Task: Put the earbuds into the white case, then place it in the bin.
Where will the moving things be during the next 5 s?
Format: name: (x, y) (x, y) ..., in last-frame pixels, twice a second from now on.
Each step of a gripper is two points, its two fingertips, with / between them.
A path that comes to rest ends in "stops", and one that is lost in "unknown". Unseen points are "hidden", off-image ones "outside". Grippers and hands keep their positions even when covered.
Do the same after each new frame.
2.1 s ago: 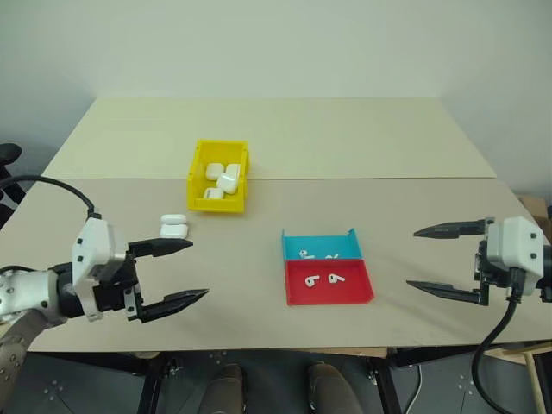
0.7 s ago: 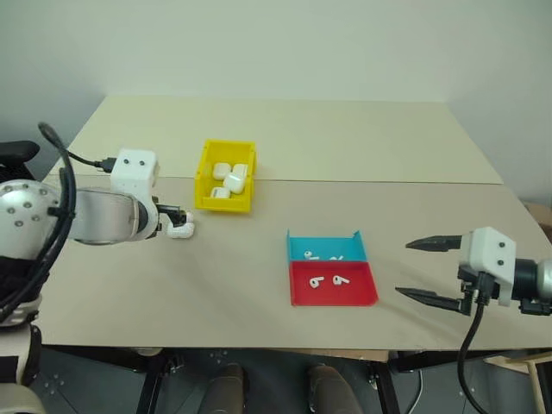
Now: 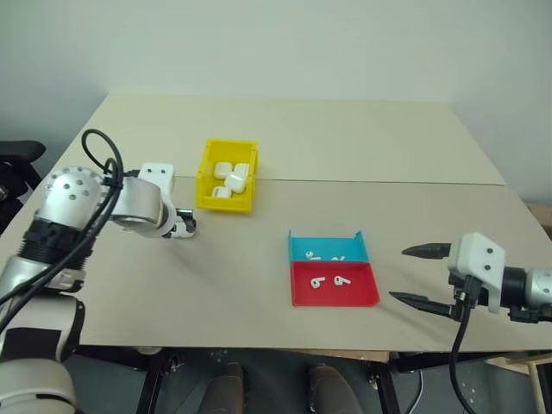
white earbud charging case: (179, 226) (179, 226) (179, 226) (179, 223) (179, 215) (249, 204) (250, 241) (249, 262) (248, 271) stops
left gripper: (155, 226)/(194, 227) (159, 227)/(195, 227) (167, 230)/(196, 230) (167, 226)/(193, 230) (166, 216)/(189, 230) (235, 199)/(271, 220) (239, 233)/(269, 259) (239, 253)/(268, 280) (238, 260)/(265, 289) stops
right gripper: (401, 253)/(388, 292) (398, 253)/(385, 293) (398, 256)/(385, 296) (400, 257)/(387, 296) (403, 256)/(390, 295) (391, 239)/(393, 288) (360, 256)/(364, 297) (347, 262)/(349, 292) (337, 267)/(340, 288) (335, 271)/(337, 287) (334, 274)/(336, 284)

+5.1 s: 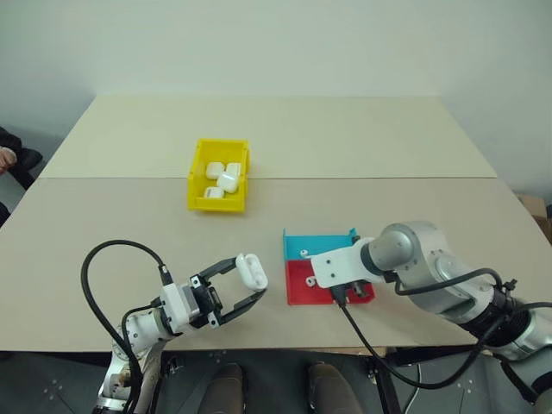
white earbud charging case: (252, 273) (252, 270) (257, 264) (269, 250) (271, 238) (275, 231) (280, 229) (281, 230) (267, 252) (248, 290) (252, 298)
white earbud: hidden hidden hidden hidden hidden (292, 193) (277, 203) (283, 211) (272, 239) (252, 278) (255, 287)
left gripper: (241, 260)/(267, 289) (243, 258)/(267, 287) (247, 252)/(273, 282) (258, 238)/(288, 272) (260, 225)/(292, 266) (263, 217)/(297, 262) (267, 216)/(302, 259) (268, 217)/(303, 259) (257, 239)/(286, 278) (242, 274)/(260, 309) (246, 282)/(264, 316)
right gripper: (334, 274)/(336, 284) (334, 275)/(335, 283) (333, 270)/(334, 277) (330, 220)/(330, 231) (310, 193)/(308, 209) (288, 182)/(285, 202) (274, 190)/(270, 210) (284, 185)/(279, 219) (297, 185)/(292, 225) (309, 203)/(310, 231) (309, 228)/(316, 246)

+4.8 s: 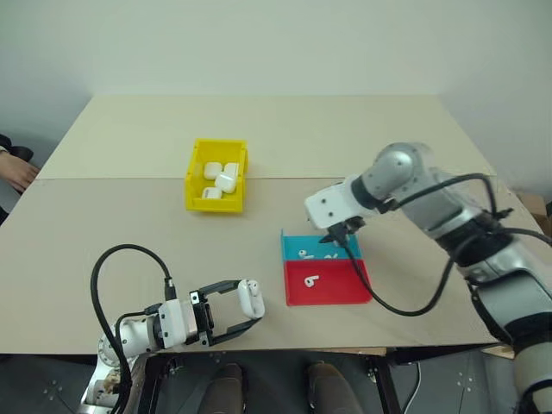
right gripper: (314, 222)/(319, 241) (301, 238)/(310, 252) (298, 244)/(308, 255) (297, 247)/(306, 257) stops

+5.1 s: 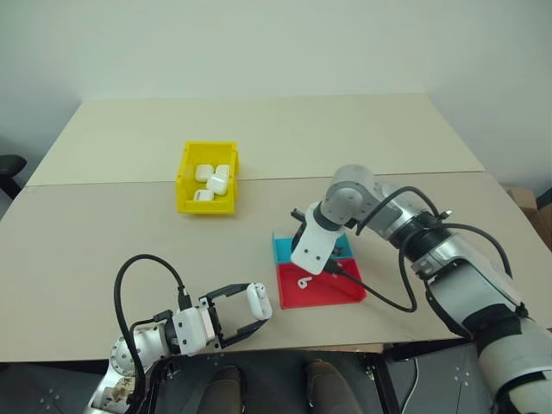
white earbud charging case: (259, 301) (260, 302) (261, 303) (261, 304) (261, 305) (261, 306) (266, 286) (276, 252) (285, 217) (295, 205) (300, 205)
white earbud: (260, 292) (262, 292) (263, 293) (263, 294) (263, 295) (262, 296) (268, 276) (278, 241) (288, 206) (300, 192) (306, 191)
white earbud: hidden hidden hidden hidden hidden hidden hidden hidden (348, 173) (336, 179) (321, 189)
left gripper: (254, 285)/(269, 319) (254, 286)/(269, 320) (255, 287)/(270, 320) (255, 287)/(270, 321) (255, 288)/(269, 322) (254, 289)/(268, 323) (259, 270)/(276, 305) (267, 239)/(289, 274) (274, 207)/(303, 242) (284, 197)/(315, 234) (289, 197)/(320, 236)
right gripper: (297, 250)/(304, 256) (296, 250)/(303, 256) (296, 250)/(304, 256) (297, 250)/(304, 256) (296, 251)/(303, 256) (295, 251)/(302, 256) (307, 231)/(311, 239) (327, 197)/(326, 211) (347, 163)/(342, 182) (334, 169)/(329, 189) (318, 179)/(314, 198)

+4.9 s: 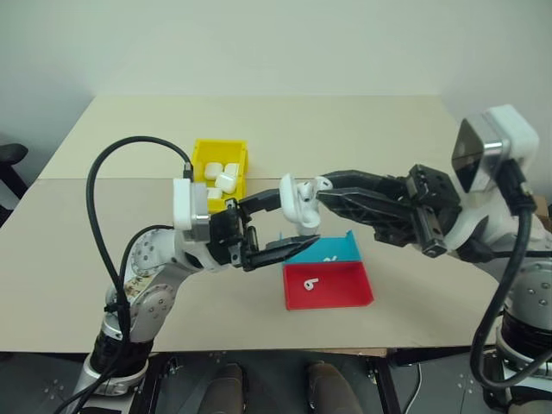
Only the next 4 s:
white earbud charging case: (299, 204) (303, 209) (301, 209) (309, 213) (317, 217) (315, 201) (307, 176) (198, 141) (216, 176)
white earbud: (305, 191) (307, 195) (306, 194) (313, 201) (319, 209) hidden hidden hidden hidden
white earbud: (322, 185) (316, 202) (313, 208) (318, 216) (323, 224) hidden hidden hidden hidden
left gripper: (288, 197)/(320, 235) (291, 199)/(322, 240) (289, 199)/(322, 240) (298, 203)/(324, 241) (308, 206)/(327, 242) (304, 189)/(324, 222) (294, 167)/(317, 196) (185, 145)/(212, 147) (195, 149)/(237, 148)
right gripper: (319, 176)/(316, 195) (314, 191)/(310, 210) (312, 198)/(307, 216) (311, 191)/(308, 204) (310, 184)/(309, 191) (313, 180)/(313, 186) (327, 160)/(327, 165) (331, 183)/(331, 187) (336, 192)/(336, 197)

